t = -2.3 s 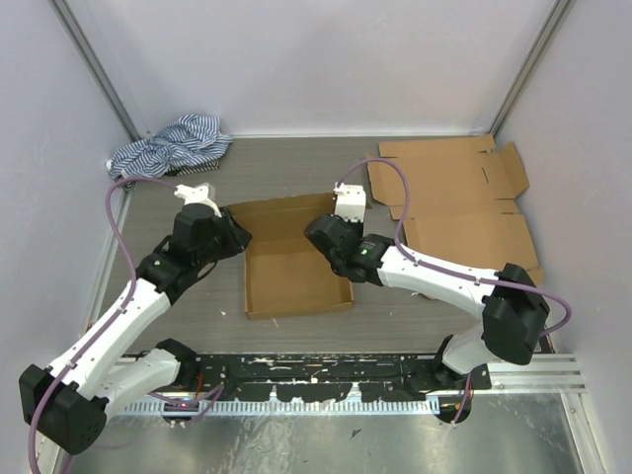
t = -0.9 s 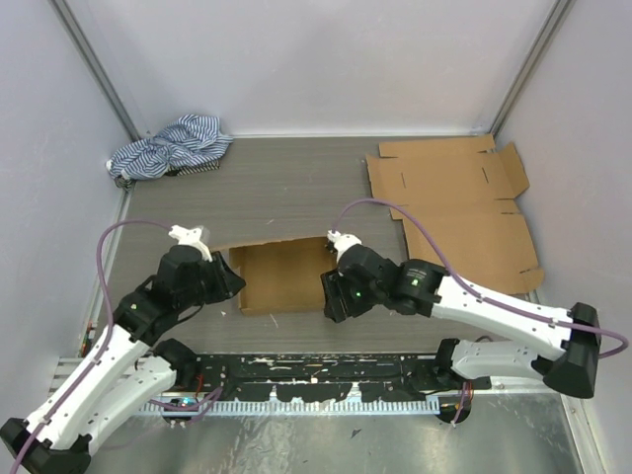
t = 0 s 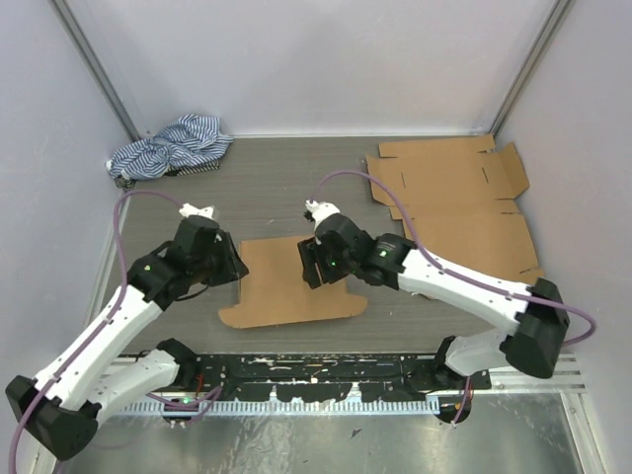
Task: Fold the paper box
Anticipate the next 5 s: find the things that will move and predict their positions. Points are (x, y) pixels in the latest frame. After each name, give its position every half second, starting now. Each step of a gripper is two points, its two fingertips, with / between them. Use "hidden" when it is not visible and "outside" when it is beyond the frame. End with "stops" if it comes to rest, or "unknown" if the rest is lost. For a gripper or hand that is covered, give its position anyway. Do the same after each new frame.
brown cardboard box: (292, 281) (292, 281) (293, 273) (293, 258) stops
robot's left gripper: (236, 272)/(246, 269) (225, 293)/(240, 289) (235, 281)/(250, 278) (240, 256)/(255, 254) (228, 267)/(253, 262) (236, 285)/(260, 281) (244, 286)/(268, 284) (247, 286)/(270, 284) (245, 292)/(268, 290) stops
robot's right gripper: (305, 276)/(326, 266) (327, 276)/(351, 270) (323, 275)/(345, 270) (319, 244)/(342, 242) (328, 250)/(360, 246) (325, 281)/(355, 272) (320, 291)/(350, 280) stops

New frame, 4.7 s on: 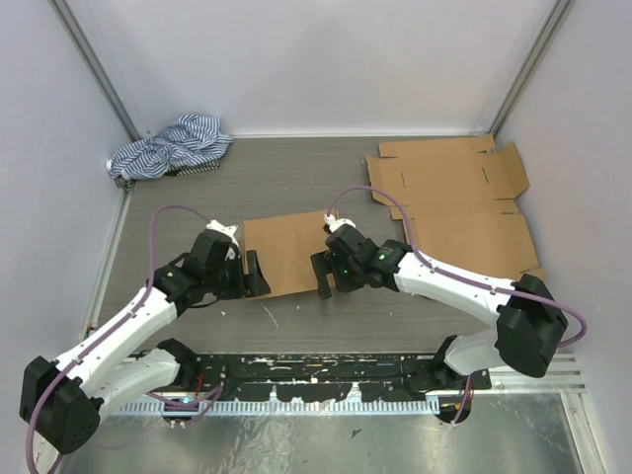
robot's left gripper: (246, 292)/(269, 289) (247, 295)/(270, 292) (248, 296)/(270, 293) (247, 296)/(269, 294) (243, 294)/(265, 292) (243, 296)/(265, 293) (244, 295)/(266, 293) (245, 289)/(266, 287) (244, 291)/(266, 289) (244, 290)/(267, 287) (235, 269)/(261, 267)
robot's right gripper: (320, 292)/(351, 281) (322, 293)/(352, 283) (325, 299)/(353, 288) (327, 295)/(356, 283) (337, 275)/(357, 269) (337, 283)/(345, 281) (335, 283)/(345, 280) (336, 285)/(346, 282) (334, 284)/(343, 282) (330, 282)/(346, 278) (327, 256)/(347, 250)

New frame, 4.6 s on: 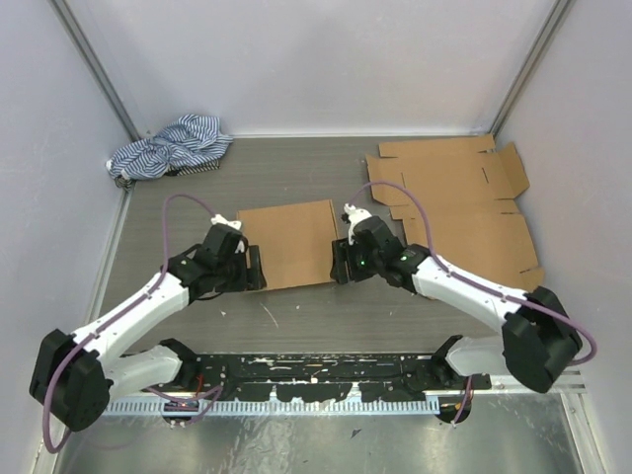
robot's left gripper: (241, 285)/(264, 283) (241, 263)/(266, 260) (274, 237)/(297, 235) (277, 234)/(300, 233) (279, 232)/(301, 231) (280, 231)/(302, 231) (281, 230)/(303, 229) (280, 230)/(302, 230) (280, 230)/(302, 230) (280, 231)/(302, 231) (246, 239)/(274, 238)
robot's right gripper: (332, 274)/(350, 269) (331, 264)/(352, 259) (334, 277)/(352, 272) (330, 280)/(347, 276) (326, 280)/(340, 275) (325, 277)/(339, 272) (327, 277)/(344, 272) (323, 279)/(337, 275) (323, 278)/(337, 274) (325, 276)/(340, 272) (324, 277)/(342, 272)

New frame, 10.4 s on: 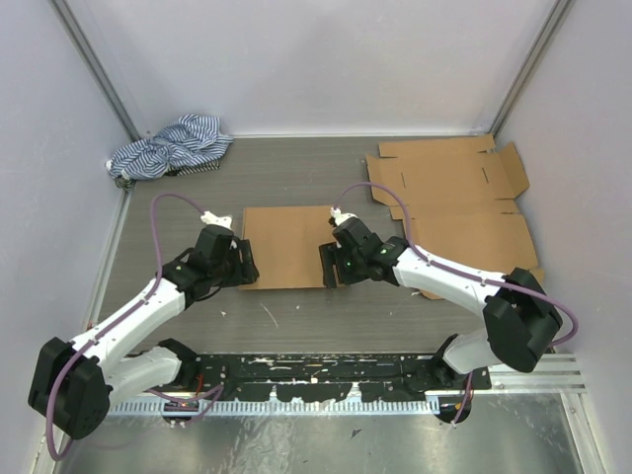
robot's left gripper: (235, 275)/(257, 273) (240, 281)/(261, 279) (243, 280)/(261, 278) (232, 279)/(258, 275) (241, 280)/(262, 277) (241, 282)/(261, 280) (242, 285)/(262, 283) (243, 285)/(263, 283) (239, 287)/(258, 285) (243, 277)/(249, 276) (257, 289)/(257, 289)
robot's right gripper: (325, 282)/(348, 276) (322, 283)/(343, 278) (321, 289)/(340, 283) (323, 283)/(348, 277) (318, 285)/(341, 280) (321, 285)/(342, 280) (322, 286)/(343, 281) (323, 286)/(343, 281) (325, 287)/(345, 282) (323, 267)/(344, 260) (299, 180)/(300, 180)

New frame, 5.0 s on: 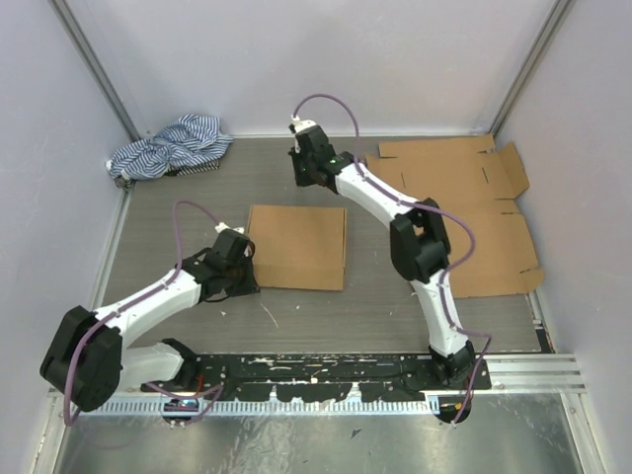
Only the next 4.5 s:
brown cardboard box: (295, 248) (300, 252) (291, 264) (285, 267) (283, 268) (256, 265) (237, 241) (242, 235) (237, 220) (238, 215)
robot's left gripper: (258, 289)/(258, 289) (263, 279)/(263, 279) (250, 284)/(250, 284) (250, 293)/(250, 293) (282, 324)/(282, 324) (295, 317)/(295, 317) (257, 280)/(257, 280) (257, 284)/(258, 283) (254, 278)/(255, 278) (254, 245)/(254, 244)
robot's right gripper: (296, 179)/(298, 179) (295, 214)/(296, 214) (290, 223)/(292, 223) (321, 212)/(324, 212) (341, 253)/(343, 253) (322, 244)/(324, 243) (282, 240)/(284, 240) (306, 231)/(312, 230) (354, 231)/(361, 230) (355, 236)/(361, 235)

